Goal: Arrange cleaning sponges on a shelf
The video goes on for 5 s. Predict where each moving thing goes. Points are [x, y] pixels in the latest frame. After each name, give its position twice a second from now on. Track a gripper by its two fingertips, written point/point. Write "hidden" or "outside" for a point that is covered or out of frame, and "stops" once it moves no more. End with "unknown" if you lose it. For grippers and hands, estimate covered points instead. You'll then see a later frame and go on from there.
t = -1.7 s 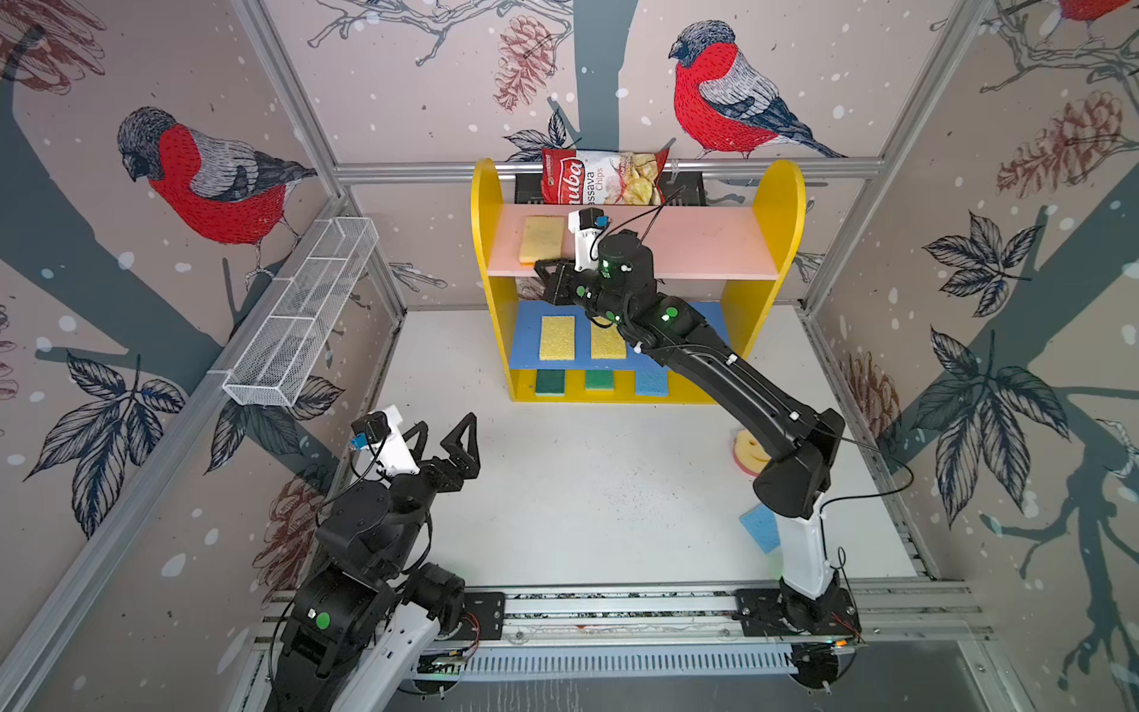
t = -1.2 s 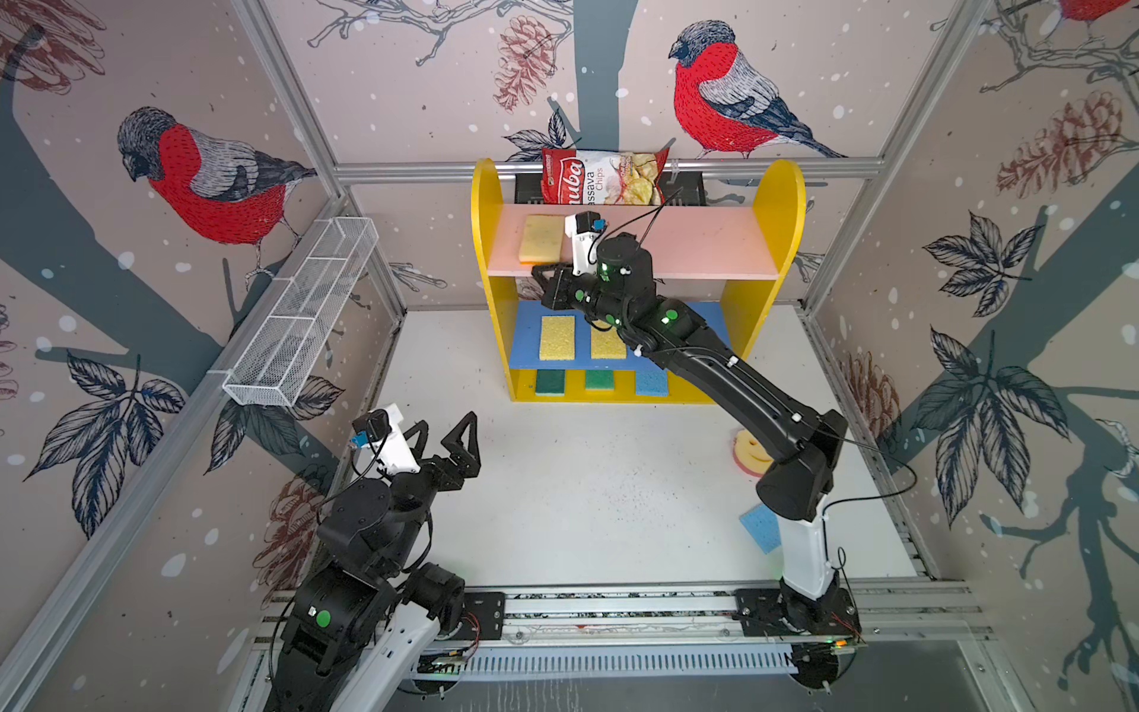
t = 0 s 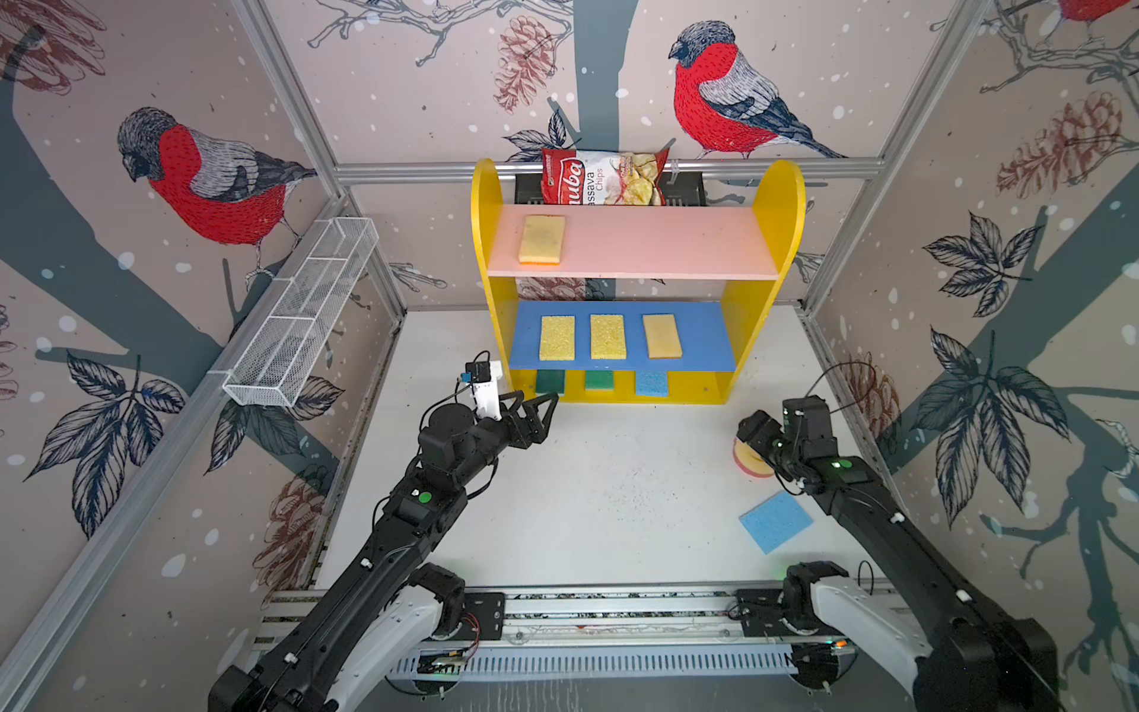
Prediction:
blue rectangular sponge: [776, 522] [758, 523] [740, 524] [697, 507] [631, 475] [607, 466] [607, 466] [606, 465] [593, 451] [592, 423] [581, 415]
robot's left gripper: [524, 392]/[556, 395] [524, 394]/[557, 398] [531, 399]/[562, 402] [531, 400]/[562, 402] [514, 414]/[546, 414] [507, 430]/[539, 427] [542, 457]/[571, 456] [566, 463]/[584, 463] [571, 461]/[595, 461] [554, 418]/[585, 421] [561, 410]/[584, 415]
robot's right gripper: [742, 422]/[771, 449] [774, 443]/[803, 478] [750, 478]/[775, 509] [682, 470]/[711, 494] [594, 430]/[623, 446] [590, 415]/[618, 423] [643, 459]/[668, 468] [616, 464]/[631, 469] [602, 459]/[603, 459] [606, 419]/[607, 419] [599, 414]/[600, 414]

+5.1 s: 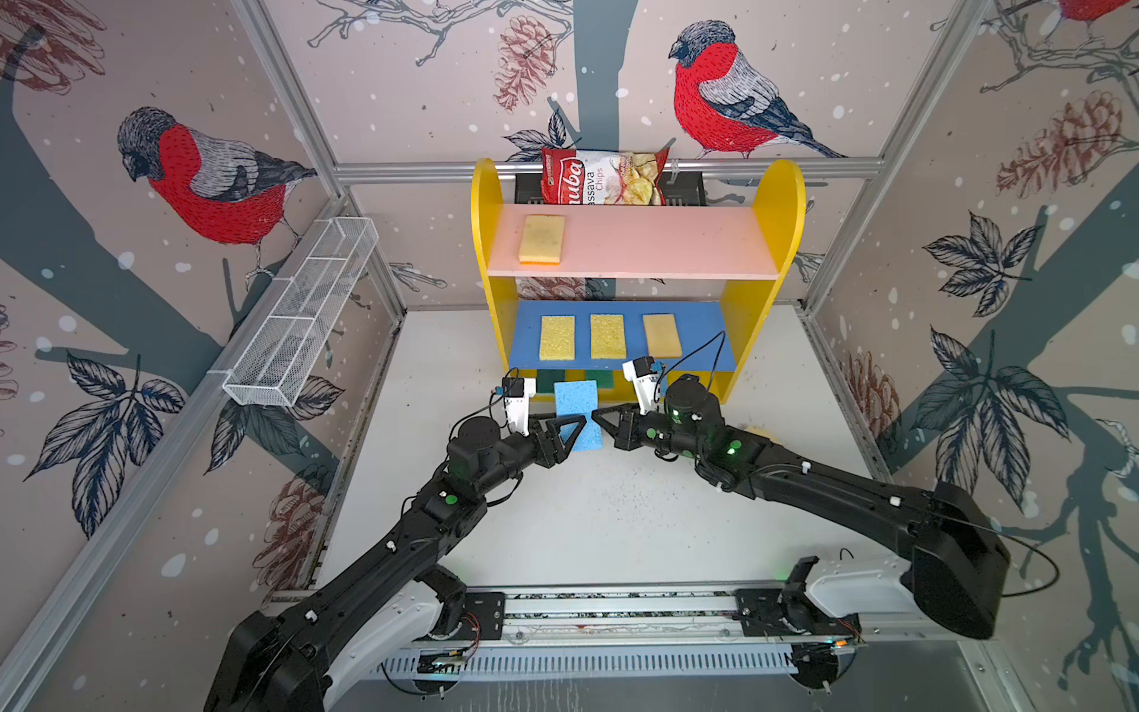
blue rectangular sponge: [578, 415] [574, 410] [569, 405] [564, 401] [564, 395] [600, 315] [603, 263] [602, 232] [603, 235] [603, 237] [616, 240]
robot's left gripper: [565, 414]/[584, 418] [575, 416]/[576, 416] [571, 409]/[572, 409] [572, 408]/[573, 408] [564, 401]/[573, 404] [502, 387]/[533, 391] [486, 393]/[521, 394] [487, 392]/[521, 393] [494, 391]/[528, 392] stops
robot's right gripper: [593, 414]/[593, 414] [580, 415]/[596, 411] [582, 422]/[594, 418] [572, 427]/[579, 423] [577, 413]/[578, 413] [608, 337]/[609, 337] [614, 264]/[615, 264] [606, 254]/[607, 254] [607, 255]/[608, 255] [601, 254]/[612, 255] [606, 248]/[629, 249]

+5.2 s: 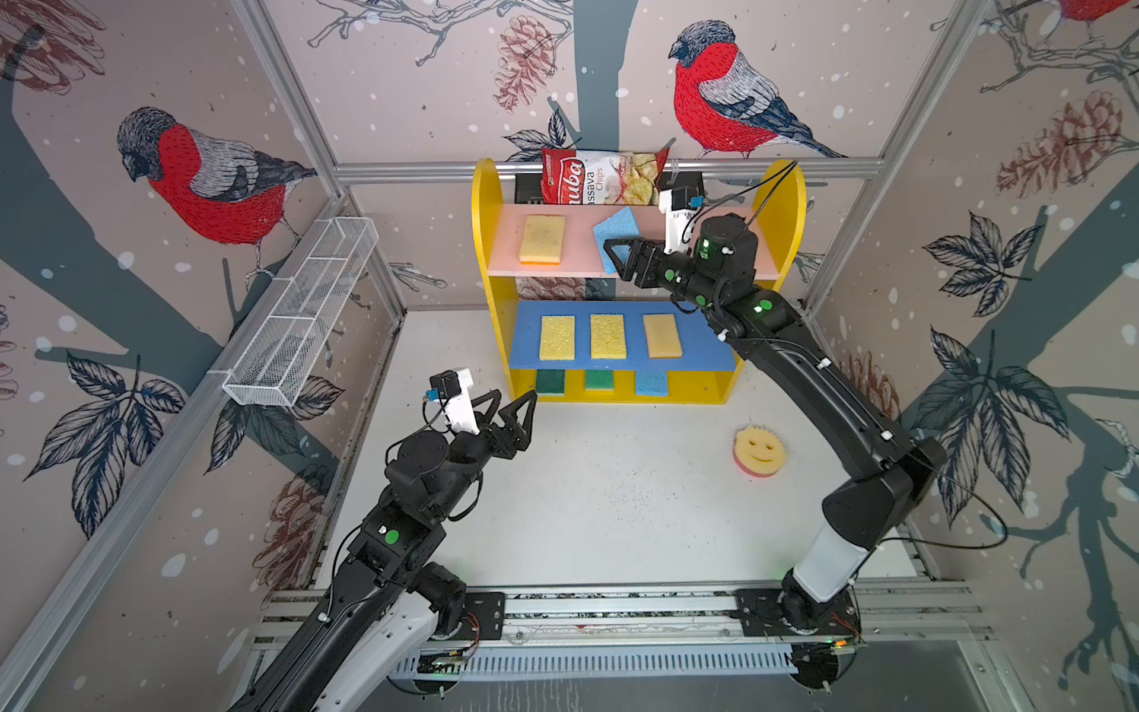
robot's right gripper: [607, 245]/[633, 246] [600, 251]/[631, 251] [597, 260]/[634, 256] [600, 262]/[645, 256] [593, 258]/[640, 251] [616, 264]/[646, 261] [623, 272]/[625, 272] [626, 269]/[628, 270] [627, 262]/[628, 263] stops

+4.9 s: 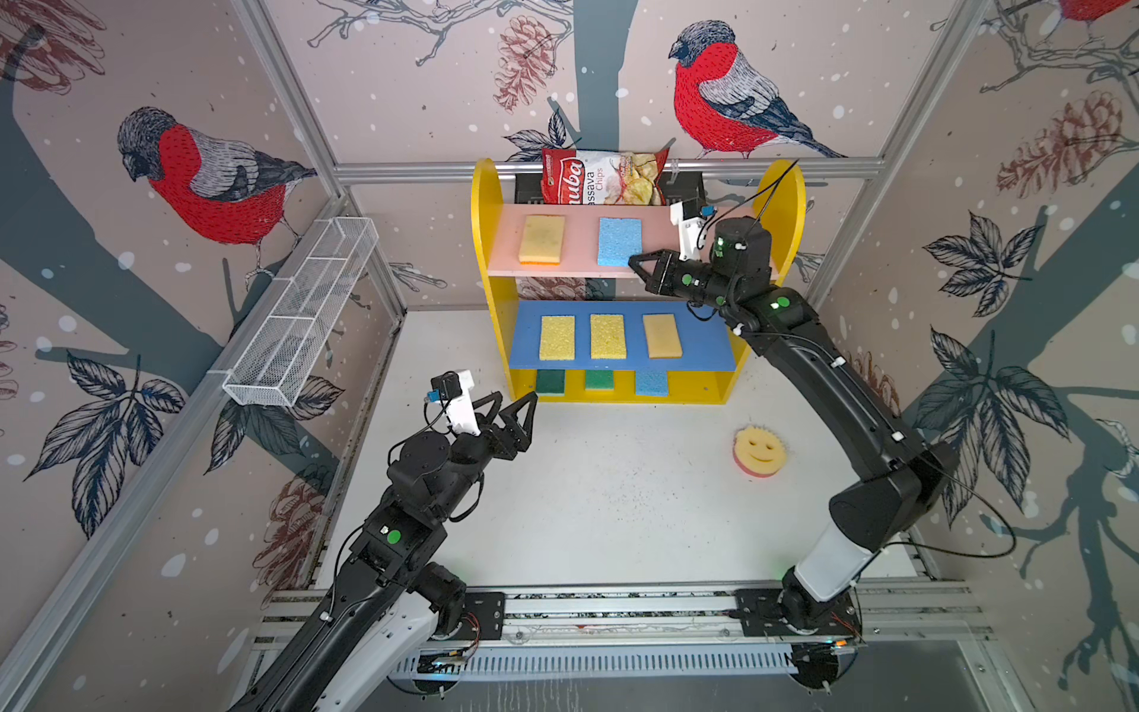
round yellow smiley sponge: [760, 450] [760, 450] [760, 450] [760, 450] [760, 450] [759, 451] [741, 452] [685, 452] [620, 451] [607, 452] [603, 452]
robot's left gripper: [502, 393]/[535, 394] [503, 393]/[535, 394] [502, 394]/[535, 395] [525, 398]/[555, 400] [529, 402]/[559, 403] [532, 402]/[562, 403] [539, 405]/[568, 406] [545, 410]/[574, 411] [536, 414]/[566, 413] [539, 434]/[568, 431] [552, 445]/[578, 441]
robot's right gripper: [630, 261]/[630, 261] [639, 255]/[640, 255] [671, 302]/[685, 304] [745, 381]/[779, 404] [779, 425]/[810, 458] [771, 439]/[800, 470] [733, 447]/[766, 470] [672, 453]/[706, 468] [596, 445]/[631, 448] [648, 374]/[657, 376] [657, 301]/[657, 301]

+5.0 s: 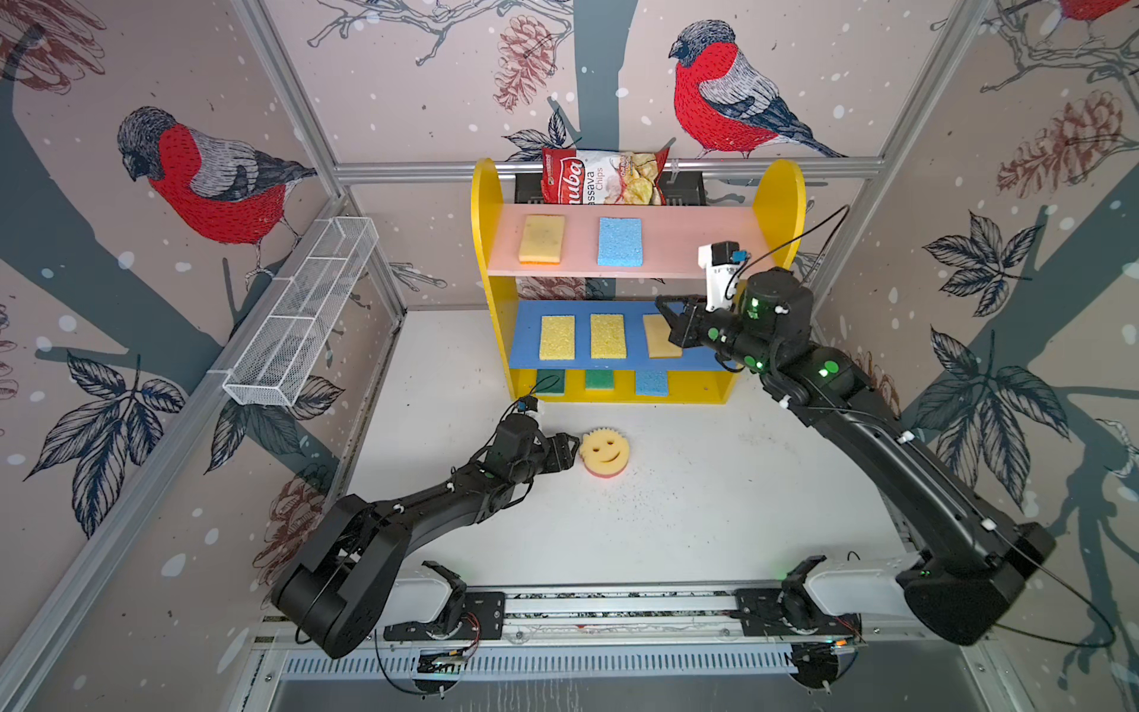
round yellow smiley sponge: [603, 452] [603, 452] [603, 452] [603, 452] [603, 452] [603, 452] [603, 452] [603, 452] [601, 451] [601, 433] [597, 426]
robot's left gripper: [552, 445]/[578, 441] [556, 446]/[582, 443] [558, 447]/[584, 443] [559, 446]/[584, 442] [559, 446]/[584, 442] [560, 446]/[585, 443] [569, 455]/[594, 453] [569, 454]/[595, 452] [572, 459]/[596, 457] [569, 436]/[597, 435] [574, 417]/[588, 417]
robot's right gripper: [657, 301]/[657, 301] [645, 272]/[645, 272] [643, 268]/[644, 268] [641, 261]/[642, 261] [642, 258]/[643, 258] [650, 311]/[652, 311] [652, 410]/[685, 405] [629, 439]/[656, 435] [614, 452]/[623, 451] [619, 433]/[620, 433] [607, 427]/[608, 427]

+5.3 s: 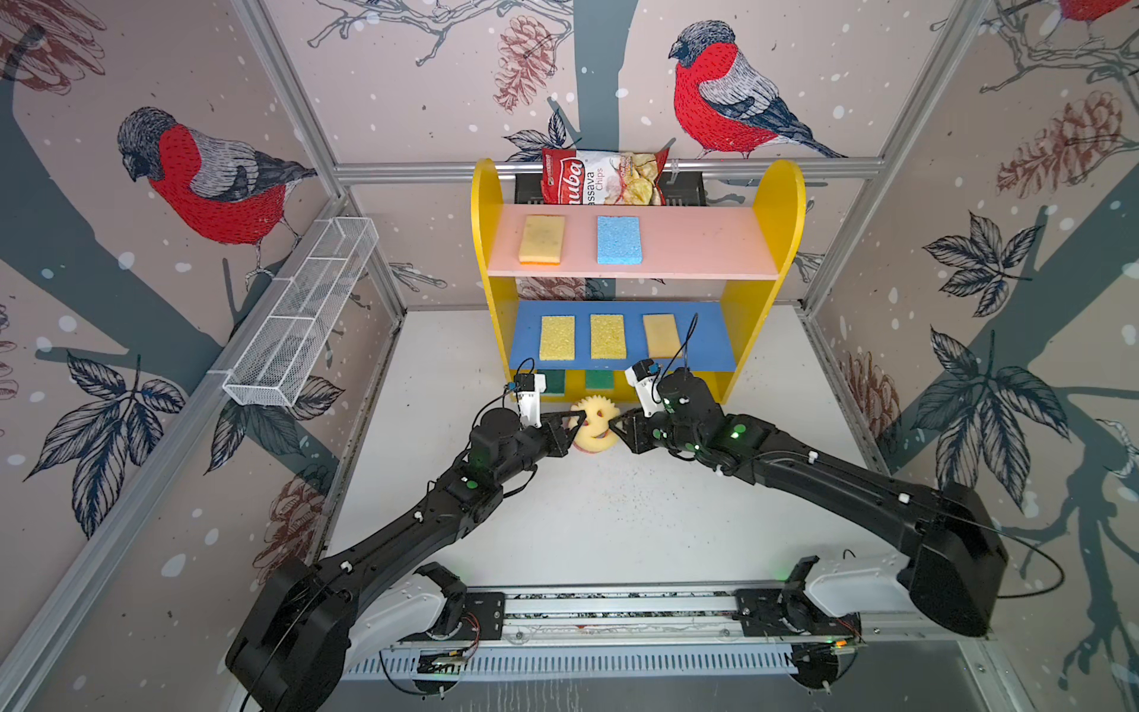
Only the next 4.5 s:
round yellow smiley sponge: [594, 424] [596, 415] [595, 410] [594, 408] [596, 404] [643, 323] [681, 250] [684, 232] [688, 233] [694, 236]
robot's left gripper: [583, 414]/[585, 414] [579, 403]/[581, 402] [579, 400]/[581, 400] [580, 399]/[581, 398] [578, 397]/[580, 397] [545, 382]/[565, 384] [505, 391]/[536, 390] stops
robot's right gripper: [610, 422]/[617, 420] [621, 425]/[637, 418] [612, 432]/[621, 425] [612, 420]/[616, 416] [610, 414]/[610, 413] [654, 341]/[655, 341] [701, 259]/[703, 260] [690, 246]/[694, 248] [698, 249]/[707, 254] [700, 242]/[716, 254]

